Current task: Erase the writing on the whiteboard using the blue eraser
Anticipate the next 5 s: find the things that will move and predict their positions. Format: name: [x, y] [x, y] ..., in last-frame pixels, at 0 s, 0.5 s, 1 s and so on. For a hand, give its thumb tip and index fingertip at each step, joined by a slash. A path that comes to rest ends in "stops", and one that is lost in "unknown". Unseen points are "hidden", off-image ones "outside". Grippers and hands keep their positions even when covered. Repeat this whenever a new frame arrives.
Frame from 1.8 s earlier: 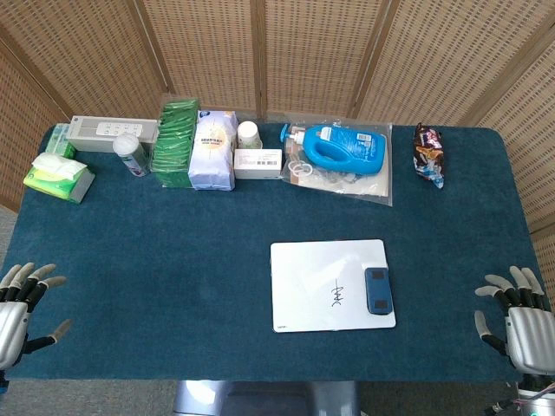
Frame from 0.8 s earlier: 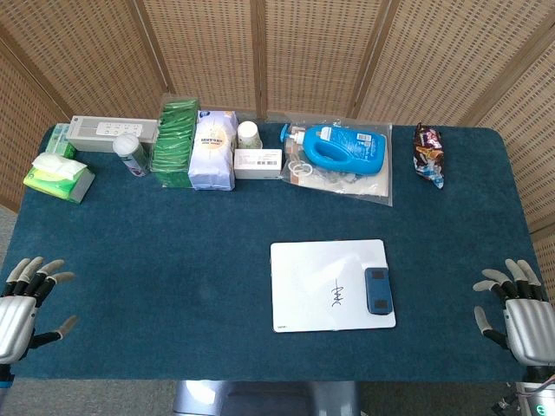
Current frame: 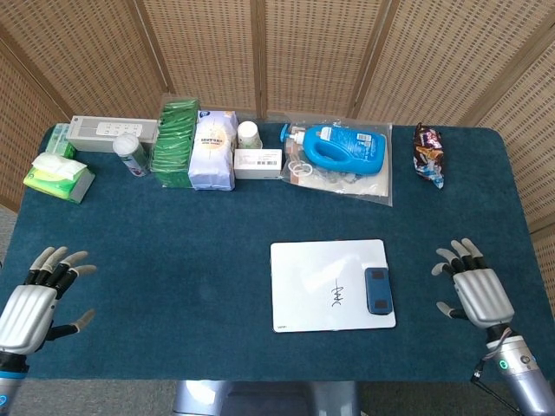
blue eraser: [378, 290] [378, 290] [378, 290] [378, 290] [377, 289] [371, 285] stops
right robot hand: [438, 303]/[433, 273] [419, 304]/[411, 275] [406, 304]/[396, 276] [402, 303]/[391, 276] [394, 303]/[383, 275] [379, 299]/[366, 270] [374, 297]/[360, 266] [381, 298]/[368, 267] stops

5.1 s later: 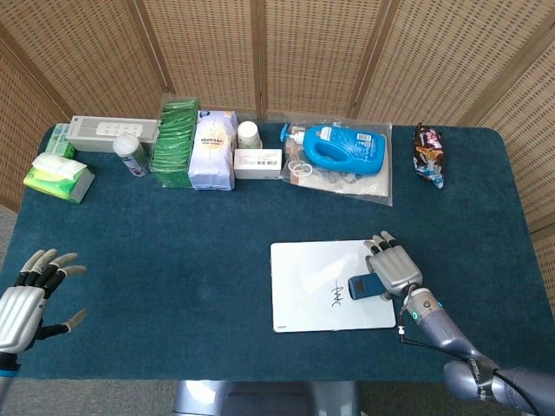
blue eraser: [372, 284] [360, 287] [340, 291] [329, 296] [340, 295] [345, 295] [339, 291] [339, 290] [340, 291] [336, 291] [328, 290]
right robot hand: [382, 296]/[370, 272] [370, 298]/[360, 274] [349, 302]/[340, 278] [338, 307]/[327, 283] [350, 306]/[338, 282] [355, 306]/[344, 282] [350, 301]/[336, 275] [352, 301]/[337, 271] [352, 301]/[340, 276] [349, 301]/[338, 277] [339, 301]/[330, 277]

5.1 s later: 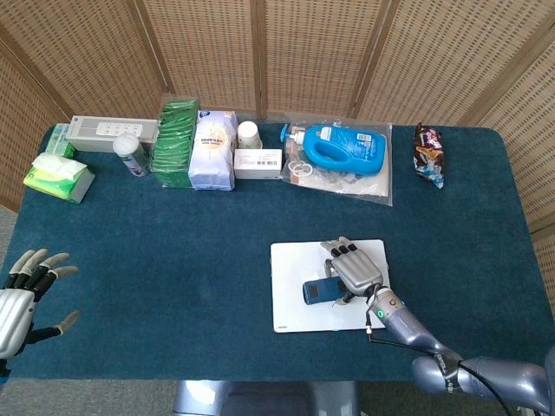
blue eraser: [326, 289] [347, 289] [339, 296] [329, 301] [349, 296] [354, 291] [346, 293] [363, 284] [348, 283] [352, 283] [370, 278]
small whiteboard: [331, 285] [331, 286] [331, 286] [334, 286] [343, 284] [343, 284] [344, 284] [346, 284] [346, 284] [352, 284] [356, 283]
right robot hand: [336, 301]/[329, 276] [357, 301]/[350, 276] [350, 308]/[341, 283] [339, 313]/[331, 288] [359, 308]/[351, 283] [365, 303]/[357, 278] [357, 305]/[348, 280] [373, 296]/[366, 271] [359, 295]/[351, 270] [362, 294]/[356, 269] [380, 290]/[374, 265]

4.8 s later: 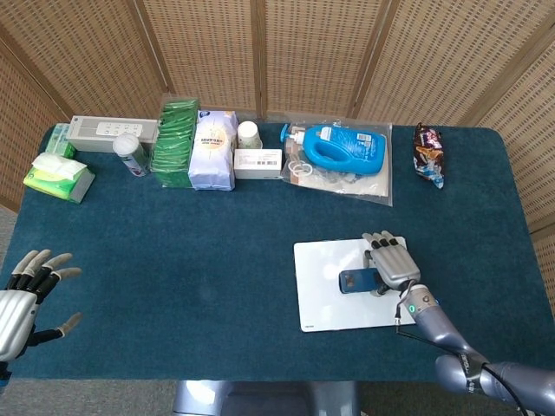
blue eraser: [362, 280] [382, 275] [375, 285] [364, 293] [348, 293] [347, 284] [355, 284] [360, 285] [362, 286] [359, 280] [364, 280]
left robot hand: [80, 314]/[81, 271] [82, 314]/[84, 271] [80, 314]/[82, 272] [78, 315]/[79, 273] [77, 315]/[78, 273] [86, 314]/[87, 272] [91, 316]/[93, 274] [89, 318]/[91, 275] stops
right robot hand: [372, 292]/[366, 267] [391, 288]/[387, 262] [385, 298]/[380, 273] [373, 306]/[366, 280] [357, 305]/[349, 280] [357, 297]/[350, 271] [364, 297]/[358, 271] [370, 297]/[363, 269] [373, 297]/[366, 271] [370, 292]/[365, 267] [374, 292]/[372, 267]

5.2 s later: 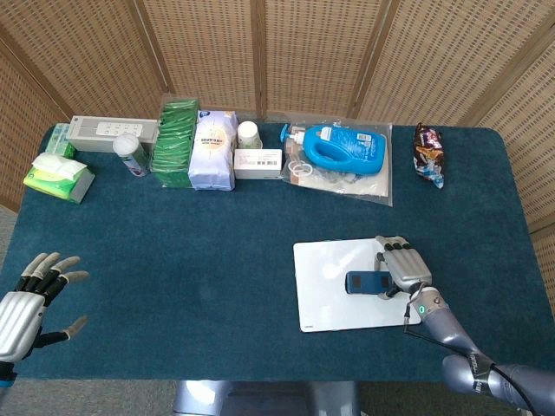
blue eraser: [369, 283] [368, 299] [365, 296] [368, 282] [370, 288] [365, 301] [357, 296] [365, 274] [373, 265] [371, 262] [359, 277]
left robot hand: [87, 316]/[88, 275] [92, 316]/[95, 274] [90, 316]/[92, 274] [88, 316]/[91, 275] [89, 316]/[92, 275] [91, 317]/[94, 275] [97, 317]/[101, 275] [102, 316]/[106, 274] [104, 315]/[108, 272] [107, 309]/[111, 267] [114, 303]/[119, 262]
right robot hand: [379, 295]/[377, 270] [380, 312]/[375, 286] [376, 309]/[372, 283] [379, 294]/[376, 269] [381, 300]/[377, 275] [377, 313]/[371, 287] [368, 308]/[362, 282] [376, 287]/[371, 260] [382, 279]/[380, 252] [381, 275]/[379, 249] [369, 290]/[365, 264]

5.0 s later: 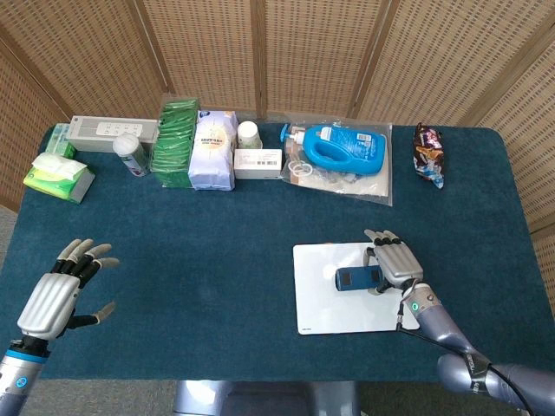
blue eraser: [359, 277] [359, 279] [356, 283] [347, 280] [336, 282] [343, 281] [355, 279] [371, 273] [356, 276] [367, 281] [382, 283]
right robot hand: [369, 290]/[365, 264] [369, 292]/[363, 263] [365, 294]/[362, 270] [355, 292]/[353, 267] [344, 294]/[342, 269] [351, 293]/[349, 268] [363, 291]/[361, 267] [379, 286]/[378, 262] [364, 288]/[362, 264] [375, 294]/[375, 269] [389, 296]/[390, 270]

